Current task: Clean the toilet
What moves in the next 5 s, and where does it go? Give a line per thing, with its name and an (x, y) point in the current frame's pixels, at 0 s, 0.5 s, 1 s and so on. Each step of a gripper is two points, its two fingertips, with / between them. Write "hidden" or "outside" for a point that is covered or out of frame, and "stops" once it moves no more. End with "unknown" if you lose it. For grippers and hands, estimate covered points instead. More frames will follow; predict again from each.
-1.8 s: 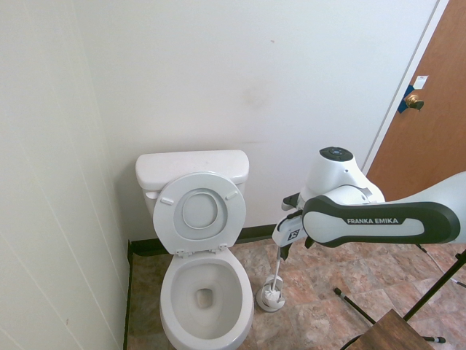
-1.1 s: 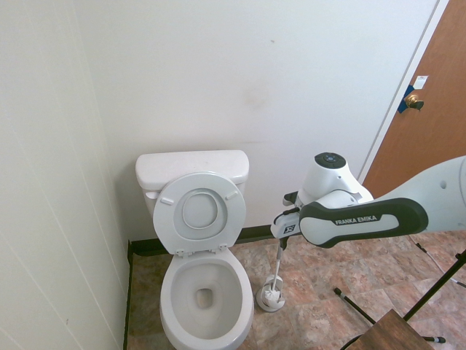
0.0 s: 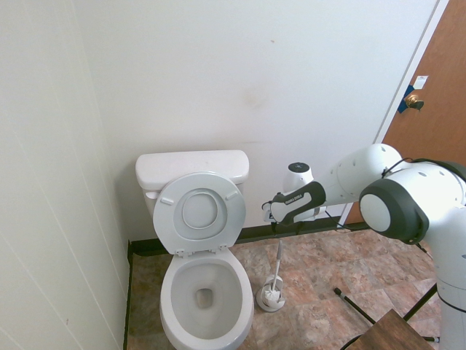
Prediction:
white toilet brush: (275, 277) (275, 277) (275, 277) (275, 277) (275, 277) (275, 277) (275, 277) (275, 277) (276, 278) (279, 281) (283, 280)
robot gripper: (275, 233)/(298, 234) (274, 239)/(295, 239) (270, 243)/(291, 244) (269, 248)/(288, 249) (269, 250)/(288, 252) (270, 252)/(288, 253) (272, 252)/(285, 253) (275, 252)/(282, 253) (278, 254)/(283, 254) (283, 259)/(288, 259) (289, 263)/(294, 262)

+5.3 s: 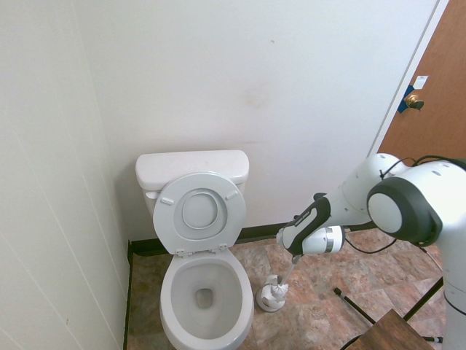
white toilet brush: (287, 276) (286, 253) (276, 241) (257, 243) (232, 249) (215, 270) (209, 271) (203, 275) (197, 280) (192, 288) (190, 298)
robot gripper: (293, 259)/(299, 258) (293, 235)/(299, 234) (285, 221)/(292, 219) (265, 222)/(271, 221) (237, 231)/(243, 230) (216, 248)/(224, 247) (208, 256)/(215, 255) (200, 262)/(207, 261) (193, 268)/(200, 268) (187, 279)/(194, 278) (187, 291)/(194, 290)

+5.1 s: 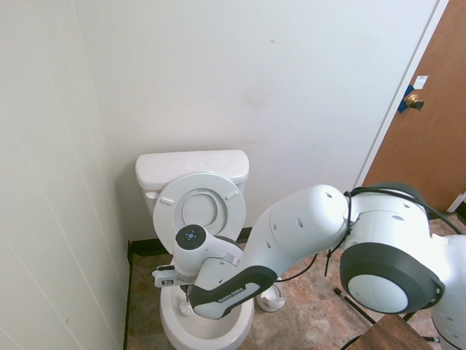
white toilet brush: (190, 301) (213, 309) (230, 289) (222, 275) (207, 274) (203, 277) (212, 264) (241, 248) (273, 231) (287, 235) (290, 243)
robot gripper: (187, 295)/(194, 294) (213, 298)/(220, 297) (231, 277)/(238, 276) (223, 261)/(229, 260) (206, 263)/(213, 262) (202, 264)/(209, 263) (213, 250)/(220, 249) (244, 232)/(251, 231) (278, 214)/(285, 213) (294, 216)/(300, 215) (296, 224)/(302, 224)

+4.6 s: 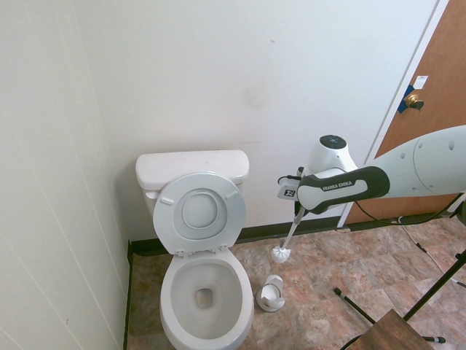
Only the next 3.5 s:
white toilet brush: (288, 238) (290, 245) (292, 260) (288, 267) (284, 274) (280, 281) (277, 279) (276, 279)
robot gripper: (296, 218)/(301, 217) (296, 226)/(302, 226) (297, 241)/(303, 241) (293, 248)/(299, 247) (289, 254)/(295, 254) (284, 260)/(290, 260) (280, 260)/(286, 260) (278, 260)/(283, 260)

